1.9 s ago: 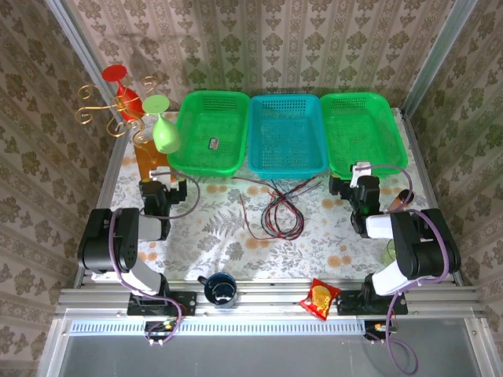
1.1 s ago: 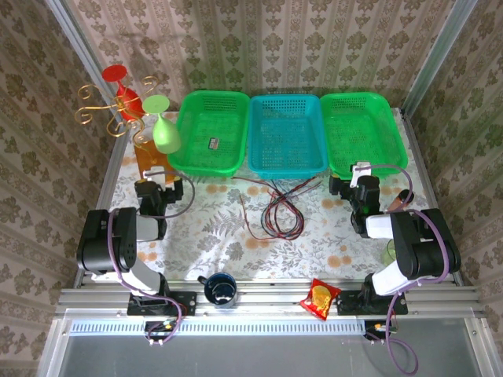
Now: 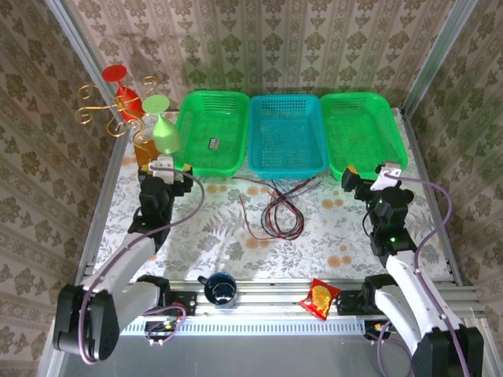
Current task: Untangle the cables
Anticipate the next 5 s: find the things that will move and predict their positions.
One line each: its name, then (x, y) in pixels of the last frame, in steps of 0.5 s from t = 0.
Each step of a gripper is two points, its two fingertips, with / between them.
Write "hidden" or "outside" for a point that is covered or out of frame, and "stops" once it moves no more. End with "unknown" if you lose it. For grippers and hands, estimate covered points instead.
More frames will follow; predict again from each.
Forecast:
orange-red cable: (286, 207) (286, 207) (286, 207) (286, 207) (284, 203) (291, 176) (290, 168) (290, 165) (293, 160) (293, 160) (281, 168)
thin blue cable: (288, 201) (288, 201) (288, 201) (288, 201) (286, 198) (293, 173) (291, 164) (291, 161) (295, 156) (296, 156) (292, 176)
robot's left gripper: (153, 165)/(184, 166) (189, 193)/(217, 195) (203, 211)/(227, 209) (205, 214)/(228, 210) (205, 215)/(227, 210) (223, 197)/(243, 195) (234, 185)/(250, 185) (268, 191)/(282, 214) (264, 178)/(280, 201) (273, 181)/(277, 186) (269, 180)/(269, 181)
robot's right gripper: (351, 166)/(381, 170) (297, 187)/(322, 186) (268, 220)/(280, 220) (262, 223)/(267, 223) (268, 211)/(268, 211) (283, 172)/(284, 172) (282, 169)/(283, 169) (282, 157)/(283, 157) (289, 148)/(289, 147) (290, 146)/(290, 146) (299, 149)/(300, 149)

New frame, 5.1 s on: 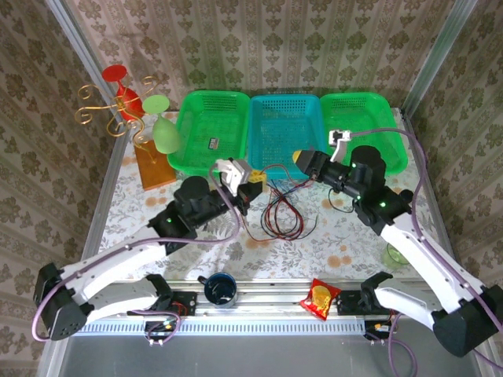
orange-red cable: (278, 170) (273, 166) (276, 161) (278, 158) (278, 158) (278, 157) (279, 156) (275, 154) (272, 153) (269, 153) (267, 158)
thin blue cable: (292, 181) (289, 177) (294, 171) (297, 167) (299, 167) (300, 166) (305, 167) stops
robot's left gripper: (265, 176)/(266, 176) (260, 173)/(260, 173) (268, 165)/(268, 165) (270, 164)/(270, 164) (271, 166)/(272, 166) (271, 166)/(271, 166) (270, 164)/(270, 165) (255, 155)/(255, 155) (251, 155)/(251, 155) (248, 159)/(248, 159) (245, 164)/(245, 164)
robot's right gripper: (294, 154)/(298, 156) (284, 165)/(298, 173) (300, 167)/(316, 173) (297, 172)/(308, 181) (284, 170)/(291, 179) (287, 168)/(288, 170) (294, 171)/(294, 171) (294, 171)/(295, 172) (295, 172)/(296, 173) (299, 177)/(299, 177) (310, 185)/(311, 186)

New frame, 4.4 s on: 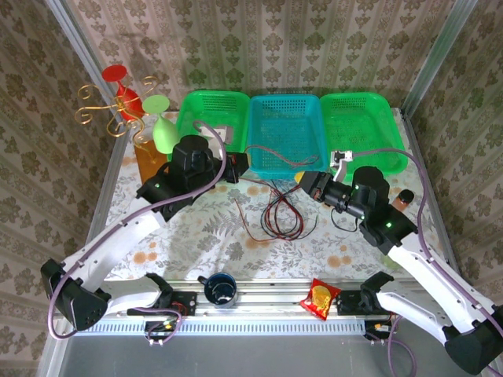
orange-red cable: (269, 152) (268, 157) (266, 162) (263, 165) (266, 159) (266, 158) (265, 154) (272, 133) (266, 125) (253, 126) (237, 131)
thin blue cable: (303, 166) (305, 168) (306, 171) (310, 174) (317, 164) (324, 163) (329, 160) (333, 141) (339, 132) (349, 133) (356, 136)
robot's left gripper: (248, 157)/(248, 157) (247, 164)/(247, 164) (243, 168)/(243, 168) (233, 168)/(233, 168) (230, 166)/(230, 166) (228, 161)/(228, 161) (222, 160)/(222, 160) (215, 128)/(215, 128) (199, 121)/(200, 121) (170, 125)/(170, 125) (144, 132)/(144, 132)
robot's right gripper: (296, 175)/(297, 176) (308, 185)/(308, 185) (319, 187)/(320, 188) (331, 186)/(332, 186) (343, 168)/(344, 168) (359, 172)/(360, 172) (366, 172)/(367, 171) (377, 153)/(378, 153) (392, 142)/(393, 142) (408, 141)/(409, 141) (418, 146)/(419, 146)

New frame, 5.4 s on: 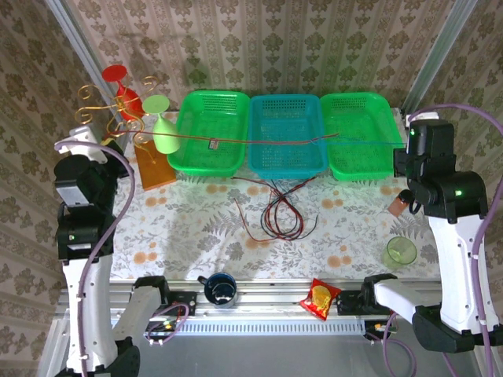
orange-red cable: (222, 140) (168, 166) (153, 169) (188, 142) (214, 102) (221, 101) (228, 104) (231, 112) (232, 89) (223, 83) (228, 104)
thin blue cable: (356, 142) (368, 156) (369, 167) (355, 168) (346, 170) (345, 155) (343, 149) (341, 148) stops
robot's left gripper: (110, 141)/(110, 141) (81, 153)/(81, 153) (103, 146)/(103, 146) (137, 129)/(138, 129) (173, 68)/(173, 68) (177, 23)/(177, 23) (185, 49)/(185, 49) (197, 98)/(198, 98) (199, 51)/(199, 51) (169, 0)/(169, 0) (189, 66)/(189, 66)
robot's right gripper: (418, 150)/(419, 150) (426, 152)/(427, 152) (415, 153)/(416, 153) (393, 154)/(394, 154) (373, 160)/(374, 160) (366, 147)/(367, 147) (360, 140)/(361, 140) (358, 141)/(358, 141) stops

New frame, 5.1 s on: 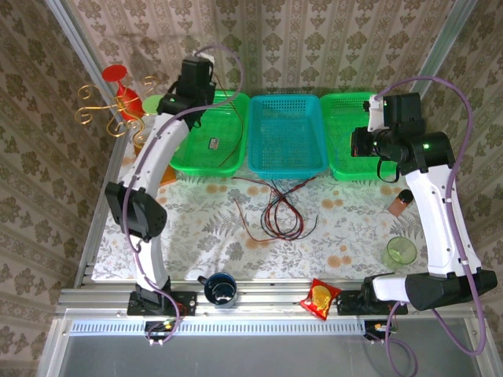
orange-red cable: (233, 114) (233, 135) (224, 137) (217, 137) stops
thin blue cable: (340, 145) (340, 145) (338, 148) (337, 162) (331, 163) (325, 160) (321, 157) (318, 148) (324, 146) (351, 150) (348, 154)
robot's left gripper: (195, 83)/(195, 83) (218, 144)/(219, 144) (213, 139)/(230, 141) (221, 113)/(247, 115) (276, 135)/(296, 133) (296, 145)/(312, 139) (308, 152)/(308, 152) (288, 152)/(288, 152) (273, 151)/(273, 151) (273, 150)/(273, 150) (293, 144)/(299, 145)
robot's right gripper: (355, 139)/(356, 139) (355, 140)/(355, 140) (353, 143)/(354, 143) (352, 154)/(353, 154) (341, 157)/(342, 157) (336, 153)/(337, 153) (334, 153)/(335, 153) (357, 148)/(358, 149) (375, 146)/(376, 146) (387, 148)/(388, 148) (377, 148)/(377, 148)

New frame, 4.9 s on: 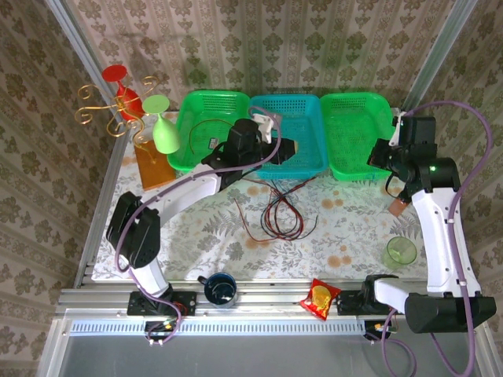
thin blue cable: (347, 155) (351, 150) (351, 148) (350, 149) (347, 156) (348, 167) (344, 165) (337, 163) (327, 158) (314, 151) (307, 147)
robot's left gripper: (294, 145)/(296, 145) (306, 148)/(317, 162) (327, 156)/(334, 180) (332, 162)/(333, 167) (327, 196)/(327, 196) (320, 193)/(320, 193) (315, 177)/(315, 178) (291, 184)/(291, 184) (278, 185)/(279, 185) (271, 183)/(271, 183) (273, 141)/(274, 143)
robot's right gripper: (379, 150)/(380, 151) (365, 134)/(366, 135) (363, 130)/(363, 130) (362, 127)/(363, 127) (368, 127)/(369, 127) (377, 126)/(378, 126) (375, 151)/(376, 151) (383, 150)/(384, 150) (383, 152)/(384, 152) (379, 152)/(380, 152) (340, 117)/(341, 117)

